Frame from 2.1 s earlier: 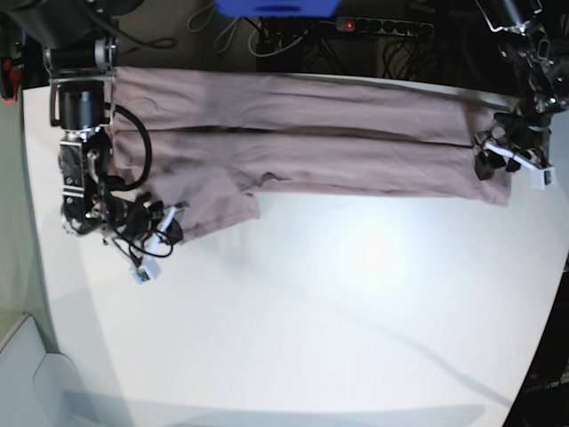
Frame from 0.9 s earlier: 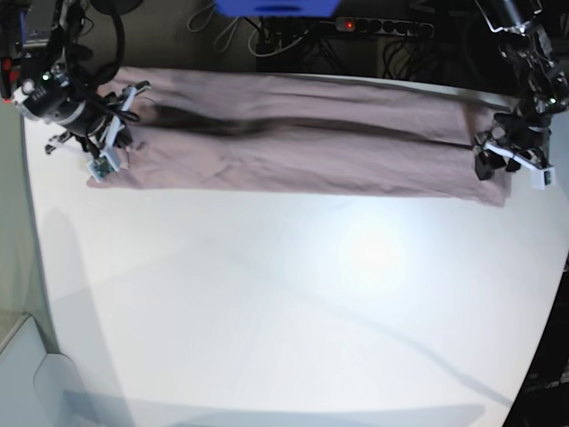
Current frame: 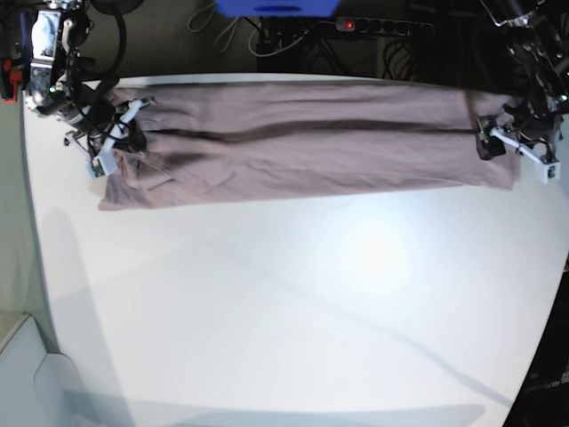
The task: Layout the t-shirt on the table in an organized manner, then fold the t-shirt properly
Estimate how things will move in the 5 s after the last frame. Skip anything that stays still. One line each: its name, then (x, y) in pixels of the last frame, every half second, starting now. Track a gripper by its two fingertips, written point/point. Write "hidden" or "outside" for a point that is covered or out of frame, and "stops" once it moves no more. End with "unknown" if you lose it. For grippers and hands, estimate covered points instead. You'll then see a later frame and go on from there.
mauve t-shirt: (299, 142) (299, 142) (299, 142) (299, 142) (299, 142) (285, 144) (269, 147) (257, 148) (250, 148) stops
robot's left gripper: (519, 148)/(482, 155) (534, 142)/(498, 150) (533, 136)/(499, 146) (514, 142)/(503, 145) (507, 148)/(505, 149) (504, 177)/(501, 177) (388, 175)/(385, 175) (306, 173)/(302, 173) (299, 166)/(295, 166) (308, 162)/(267, 151) (400, 191)/(381, 193)

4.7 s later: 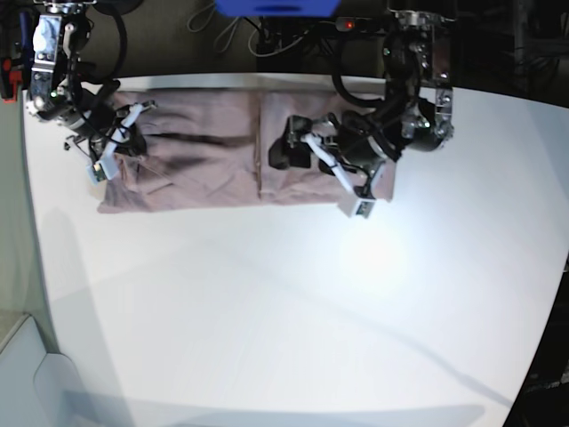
mauve t-shirt: (249, 148) (248, 147) (247, 146) (245, 146) (240, 145) (236, 144) (236, 144) (236, 144) (234, 145) (229, 147) (229, 148)
robot's left gripper: (320, 170)/(276, 162) (417, 184)/(417, 184) (419, 165)/(419, 165) (421, 165)/(421, 165) (427, 167)/(427, 167) stops
robot's right gripper: (143, 148)/(142, 148) (141, 149)/(140, 149) (137, 148)/(136, 149) (130, 150)/(128, 150) (124, 146)/(116, 150) (113, 153)/(94, 159) (117, 158)/(94, 165) (113, 159)/(90, 165) (118, 165)/(96, 169) (109, 167)/(105, 168) (106, 183)/(102, 184)

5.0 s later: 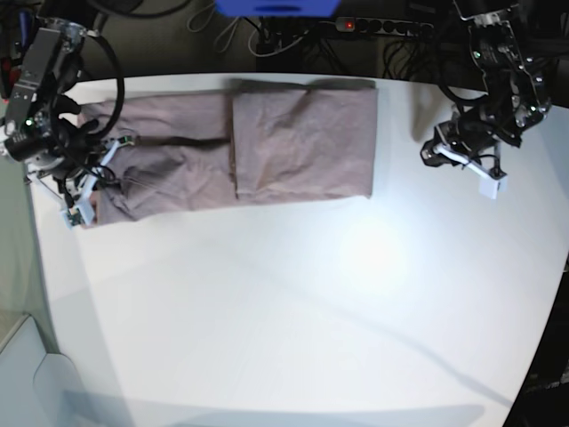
mauve t-shirt: (229, 148) (260, 146) (298, 148) (306, 146) (315, 145) (323, 144) (327, 141) stops
robot's left gripper: (427, 162)/(427, 162) (428, 162)/(428, 163) (428, 163)/(428, 163) (425, 159)/(425, 159) (426, 154)/(426, 154) (513, 154)/(513, 154) (493, 133)/(493, 133) (422, 127)/(422, 127) (405, 146)/(405, 146) stops
robot's right gripper: (106, 183)/(102, 184) (192, 163)/(188, 165) (291, 170)/(287, 174) (344, 173)/(341, 177) (364, 158)/(361, 162) (366, 157)/(363, 160) (382, 135)/(380, 139) (382, 145)/(379, 149) (386, 156)/(383, 160) (390, 150)/(388, 155) (389, 144)/(386, 149)

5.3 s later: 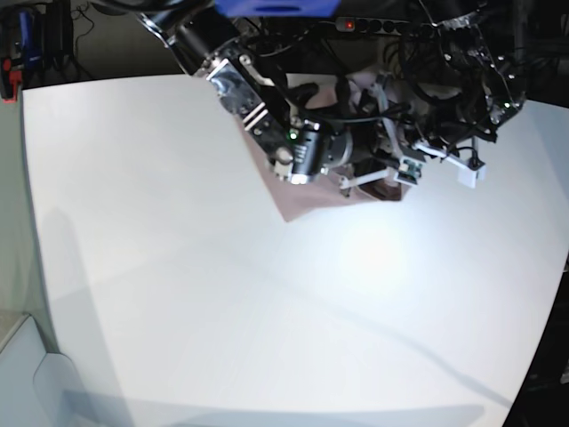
robot's left gripper: (406, 147)/(406, 147) (409, 147)/(409, 147) (452, 142)/(452, 142) (505, 163)/(505, 163) (519, 161)/(519, 161) (517, 134)/(517, 134) (531, 132)/(531, 132) (519, 129)/(519, 129) (458, 124)/(435, 130) (413, 128)/(388, 127) (401, 120)/(378, 123)
robot's right gripper: (409, 121)/(400, 145) (429, 128)/(418, 157) (379, 159)/(365, 185) (373, 103)/(361, 125) (377, 134)/(366, 162) (409, 163)/(408, 166) (431, 101)/(430, 105) (387, 184)/(385, 186) (372, 203)/(370, 206) (302, 225)/(300, 228) (299, 224)/(297, 227)

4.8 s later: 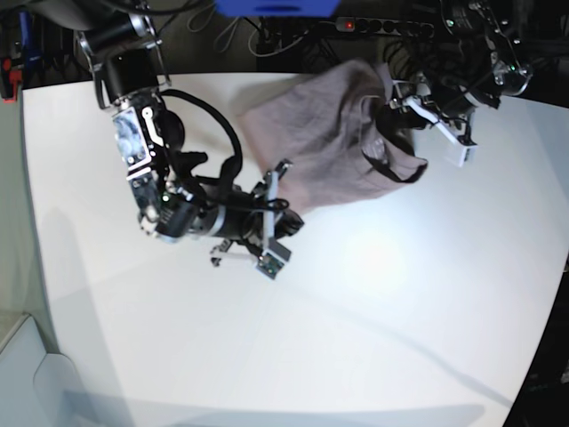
mauve t-shirt: (330, 140) (320, 151) (310, 163) (274, 171) (249, 179) (244, 176) stops
robot's left gripper: (406, 126)/(382, 127) (397, 131)/(381, 134) (373, 172)/(369, 172) (308, 240)/(305, 235) (244, 235)/(243, 230) (243, 247)/(240, 222) (282, 343)/(252, 288) (477, 282)/(428, 249) outside/(534, 154) outside/(561, 125) outside/(559, 119)
robot's right gripper: (299, 224)/(297, 227) (299, 224)/(297, 226) (255, 222)/(253, 225) (116, 210)/(113, 211) (81, 177)/(78, 178) (85, 170)/(82, 171) (87, 170)/(84, 171) (209, 215)/(206, 217) (242, 222)/(240, 223) (228, 243)/(226, 245) (166, 283)/(163, 284)

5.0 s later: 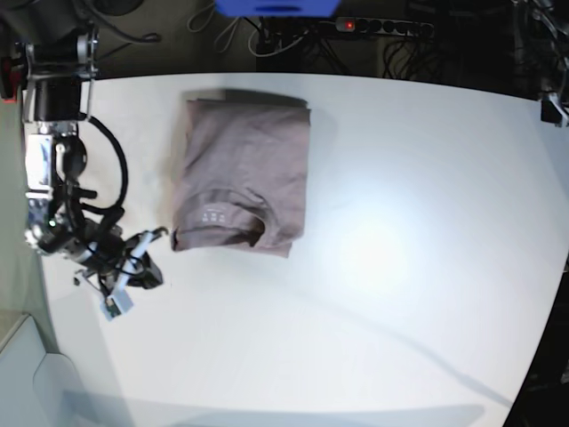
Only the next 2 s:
robot's left gripper: outside/(559, 119) outside/(546, 85) (518, 46)/(518, 46) (382, 0)/(382, 0) outside
robot's right gripper: (166, 283)/(163, 284) (96, 157)/(93, 158) (77, 59)/(75, 60) (141, 4)/(140, 4) outside

